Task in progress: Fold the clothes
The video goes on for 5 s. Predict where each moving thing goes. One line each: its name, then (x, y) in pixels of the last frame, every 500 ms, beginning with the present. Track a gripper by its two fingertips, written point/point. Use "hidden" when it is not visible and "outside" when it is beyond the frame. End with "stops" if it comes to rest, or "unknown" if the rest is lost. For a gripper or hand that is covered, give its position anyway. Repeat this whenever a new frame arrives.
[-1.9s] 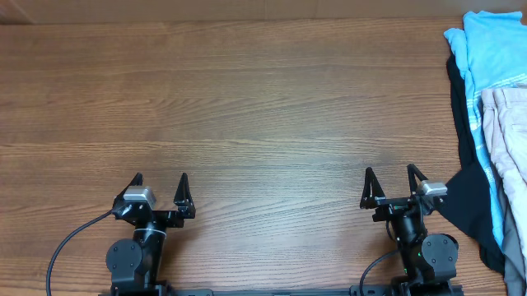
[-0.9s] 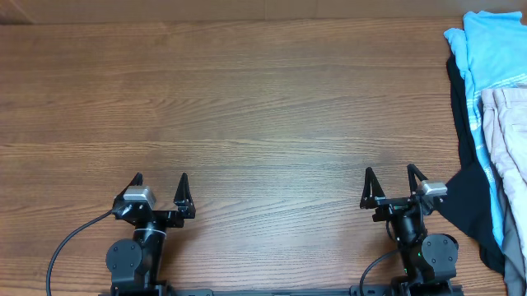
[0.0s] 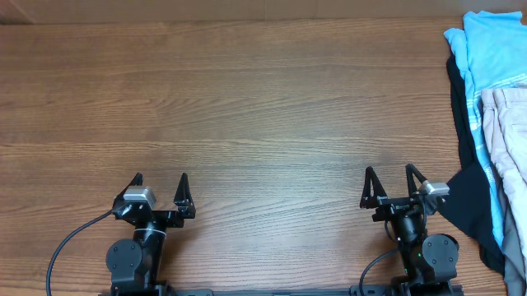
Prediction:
beige shorts: (514, 148) (514, 148) hidden (514, 148) (514, 148) (514, 148) (514, 148) (514, 148) (515, 147) (519, 142) (500, 129)
robot's right gripper: (368, 169)/(407, 166) (402, 175)/(449, 164) (433, 92)/(490, 104) (468, 50)/(525, 65) (496, 80)/outside (475, 93)/(514, 103) (481, 98)/(513, 106) (483, 100)/(510, 106) (496, 101)/(501, 102) (523, 81)/outside (513, 42)/(520, 42)

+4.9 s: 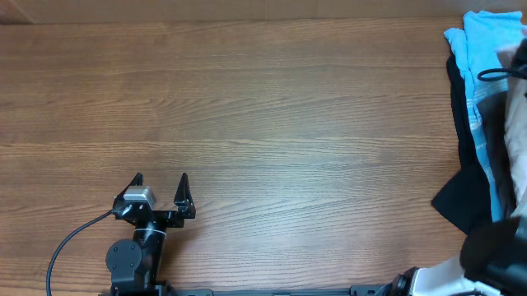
beige shorts: (522, 132) (413, 120) (313, 124) (272, 139) (265, 144) stops
robot's left gripper: (143, 174)/(185, 174) (143, 174)/(185, 174) (143, 174)/(185, 174) (143, 174)/(185, 174) (143, 174)/(185, 174) (145, 172)/(187, 173) (135, 181)/(183, 186) (147, 163)/(190, 157) (158, 162)/(196, 153) (151, 161)/(190, 150) (145, 160)/(185, 149)
robot's right gripper: outside (341, 41)/(346, 41) (202, 120)/(206, 118) (163, 140)/(193, 123) (259, 92)/(298, 88) (349, 112)/(381, 120) (356, 125)/(388, 134) (341, 154)/(362, 163) (335, 146)/(352, 159) (343, 149)/(353, 158) (352, 156)/(354, 157)

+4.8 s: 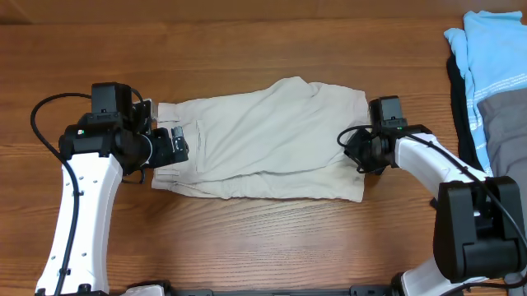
robot's left gripper: (148, 159)/(187, 148) (148, 164)/(187, 151) (147, 164)/(186, 150) (146, 165)/(185, 150) (145, 165)/(184, 150) (144, 167)/(184, 153) (150, 180)/(179, 159) (159, 180)/(179, 161) (162, 172)/(177, 158) (159, 180)/(176, 164) (166, 173)/(175, 164)

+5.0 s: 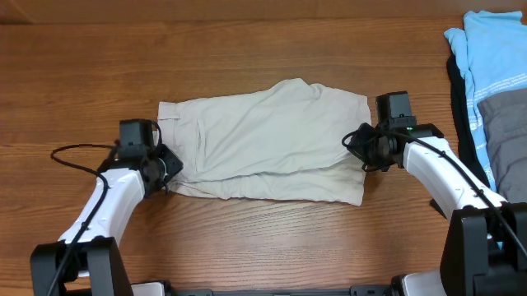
robot's left gripper: (166, 173)/(175, 164) (160, 181)/(178, 165) (158, 187)/(176, 171) (155, 185)/(173, 167) (162, 181)/(168, 175) (157, 174)/(166, 166) (160, 166)/(166, 161) (159, 166)/(169, 158) (157, 165)/(172, 152) (160, 166)/(175, 154) (161, 163)/(178, 151)

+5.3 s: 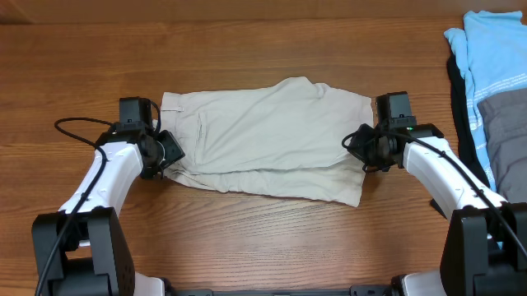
robot's left gripper: (162, 164)/(179, 152) (162, 160)/(179, 150) (158, 149)/(178, 138) (161, 162)/(180, 148) (168, 169)/(184, 154) (168, 172)/(186, 155) (170, 169)/(185, 153) (168, 160)/(183, 142) (171, 163)/(183, 147) (174, 157)/(175, 157) (173, 160)/(174, 160)

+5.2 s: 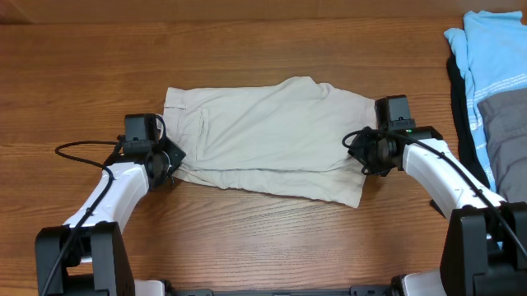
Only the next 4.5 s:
beige shorts: (270, 138) (270, 138) (270, 138) (270, 138) (269, 139) (270, 141) (272, 145) (277, 151) (289, 169) (291, 189)
robot's left gripper: (173, 160)/(174, 160) (173, 160)/(174, 160) (173, 160)/(174, 160) (173, 160)/(173, 160) (172, 156)/(172, 155) (173, 160)/(173, 160) (175, 158)/(176, 157) (188, 175)/(189, 174) (207, 212)/(208, 211) (183, 223)/(183, 223)
robot's right gripper: (351, 151)/(362, 160) (351, 154)/(364, 166) (350, 156)/(358, 165) (353, 163)/(353, 163) (350, 152)/(350, 152) (346, 159)/(346, 159) (346, 180)/(346, 180) (358, 188)/(358, 188) (362, 187)/(362, 187) (381, 171)/(381, 171)

